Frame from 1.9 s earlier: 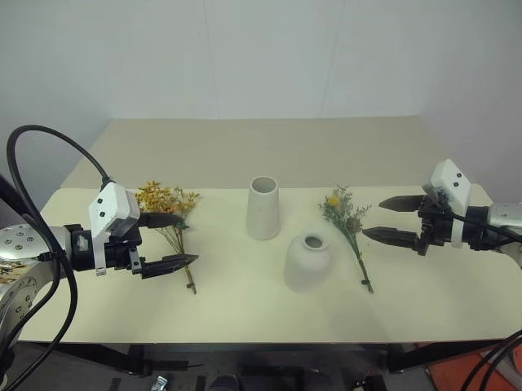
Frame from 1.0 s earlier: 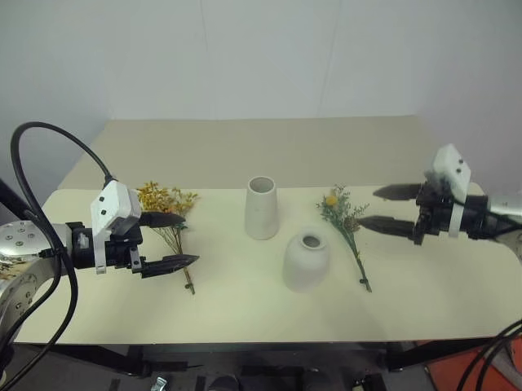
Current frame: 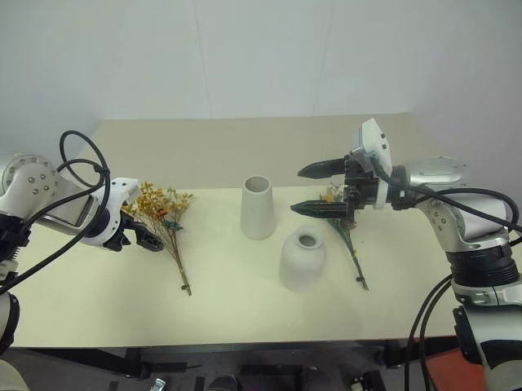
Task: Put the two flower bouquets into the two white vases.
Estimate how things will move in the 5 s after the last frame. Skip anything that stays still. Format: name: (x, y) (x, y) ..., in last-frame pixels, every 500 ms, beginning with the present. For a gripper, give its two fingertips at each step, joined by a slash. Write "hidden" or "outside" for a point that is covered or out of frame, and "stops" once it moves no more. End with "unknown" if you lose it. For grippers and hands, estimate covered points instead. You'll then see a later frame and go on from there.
yellow flower bouquet: (168, 224) (168, 224) (176, 226) (178, 196) (169, 70) (220, 38) (256, 50) (259, 77) (258, 89) (259, 96) (262, 121)
left gripper: (153, 238)/(164, 247) (168, 240)/(175, 252) (175, 248)/(178, 256) (176, 229)/(179, 234) (189, 124)/(192, 128) (236, 99)/(238, 103) (264, 113)/(266, 116) (263, 139)/(265, 143) (260, 150)/(262, 153) (258, 159)/(260, 162) (242, 170)/(249, 183)
right gripper: (297, 173)/(290, 208) (300, 175)/(293, 208) (302, 175)/(296, 209) (307, 173)/(299, 207) (311, 173)/(303, 207) (319, 175)/(308, 209) (325, 175)/(313, 210) (328, 175)/(315, 210) stops

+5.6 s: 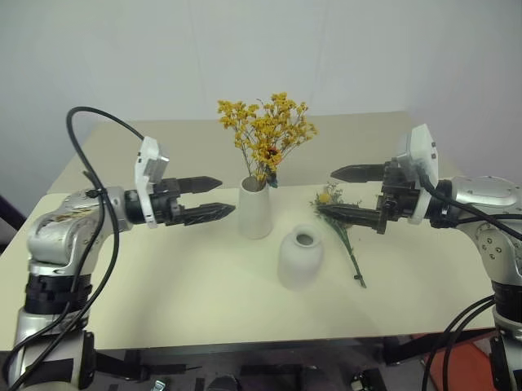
green bouquet with yellow ball flower: (343, 227) (343, 227) (343, 227) (343, 227) (343, 227) (342, 221) (352, 174) (378, 78) (351, 87) (325, 110) (312, 132)
left gripper: (223, 182)/(236, 208) (239, 198)/(244, 231) (259, 214)/(258, 253) (272, 202)/(279, 239) (279, 194)/(290, 231) (279, 200)/(288, 237) (276, 206)/(283, 245) (272, 212)/(275, 252) stops
right gripper: (330, 175)/(316, 209) (341, 197)/(333, 218) (353, 219)/(350, 226) (347, 234)/(346, 240) (340, 242)/(336, 249) (347, 236)/(345, 242) (355, 198)/(353, 203) (355, 131)/(354, 136) (328, 155)/(327, 159) (311, 180)/(309, 184) (306, 197)/(303, 201)

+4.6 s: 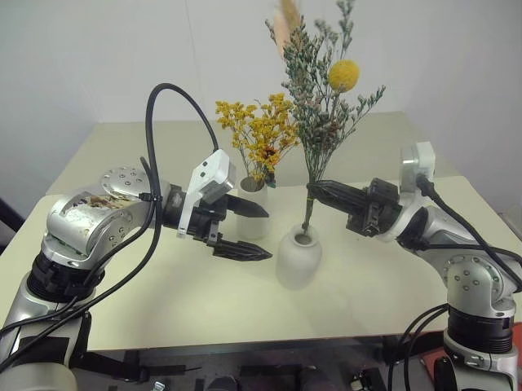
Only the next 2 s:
green bouquet with yellow ball flower: (321, 114) (310, 137) (285, 195) (296, 200) (297, 200)
left gripper: (269, 216)/(272, 256) (272, 213)/(277, 252) (271, 214)/(275, 252) (258, 216)/(262, 254) (217, 220)/(223, 261)
right gripper: (308, 184)/(307, 188) (305, 200)/(303, 204) (315, 199)/(305, 224) (347, 200)/(336, 232) (377, 196)/(367, 226)

